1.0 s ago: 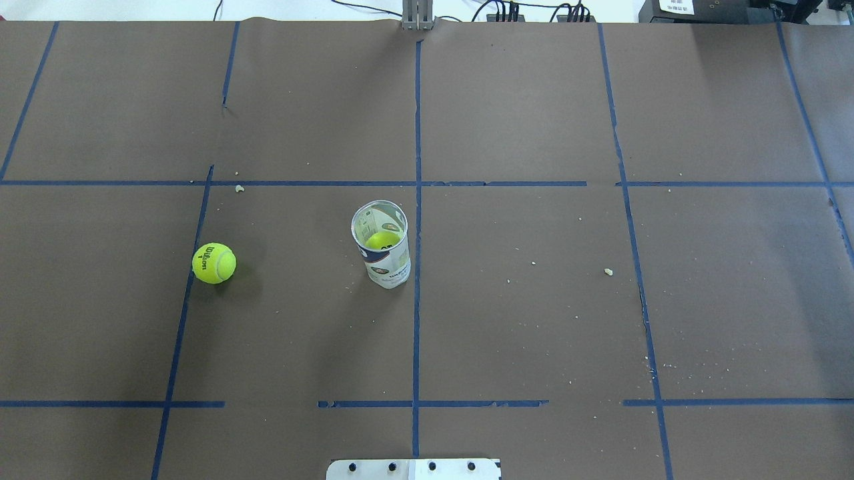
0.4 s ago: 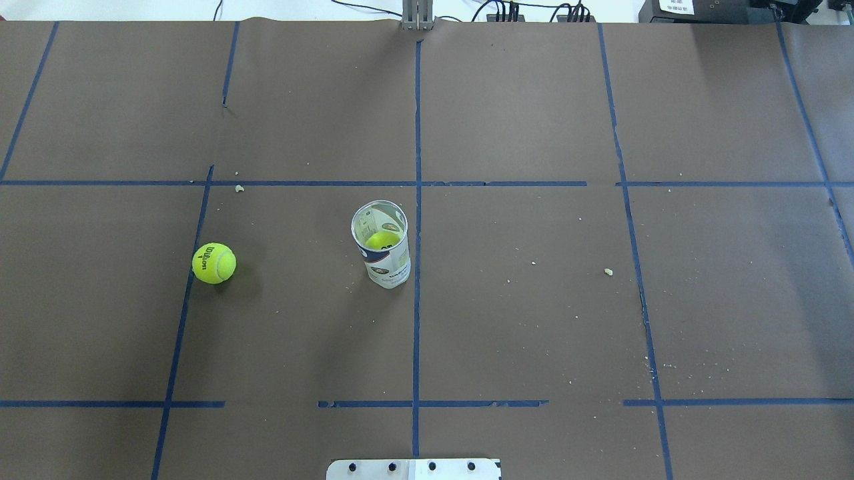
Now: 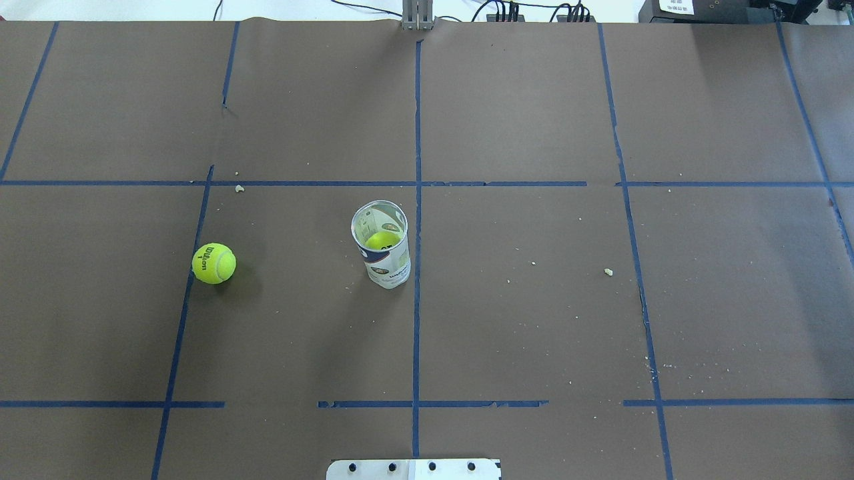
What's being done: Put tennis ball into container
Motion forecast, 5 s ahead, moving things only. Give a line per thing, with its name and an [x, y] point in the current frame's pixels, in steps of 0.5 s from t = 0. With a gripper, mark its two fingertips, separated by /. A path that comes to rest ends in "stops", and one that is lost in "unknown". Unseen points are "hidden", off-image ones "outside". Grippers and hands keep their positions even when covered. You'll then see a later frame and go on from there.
yellow tennis ball: [213, 263] [213, 263] [213, 263] [213, 263] [213, 263] [213, 263] [213, 263] [211, 263] [211, 264] [203, 253] [198, 210]
robot's left gripper: outside outside outside [68, 183]/[122, 180] [154, 218]/[205, 212] [174, 236]/[224, 231] [183, 252]/[232, 248] [189, 257]/[236, 253] [200, 256]/[233, 254] [193, 245]/[226, 243] [186, 188]/[226, 181]

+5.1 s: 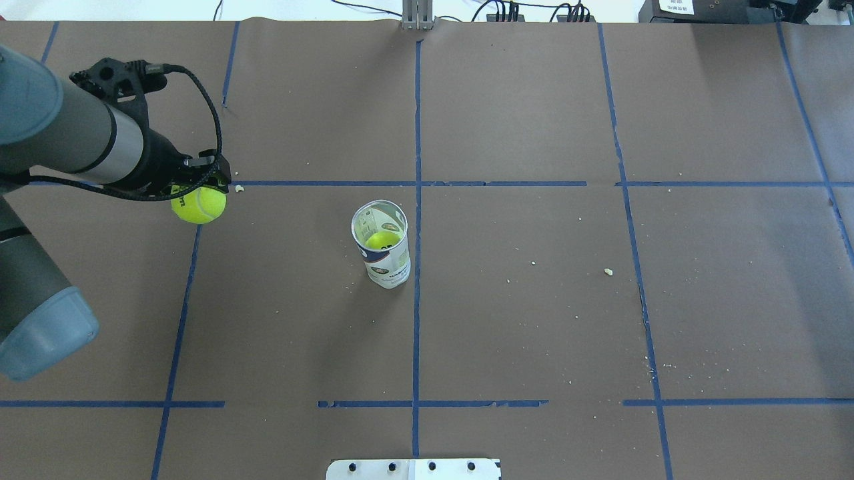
yellow tennis ball: [198, 200] [281, 176] [326, 190] [366, 209] [379, 216] [379, 226] stops
robot's left gripper: [192, 181]/[233, 173] [256, 170]/[298, 155] [338, 202]/[377, 185] [355, 213]/[393, 196] [355, 213]/[393, 196] [343, 215]/[401, 189] [337, 213]/[398, 188] [269, 180]/[335, 171] [119, 125]/[178, 136] outside outside

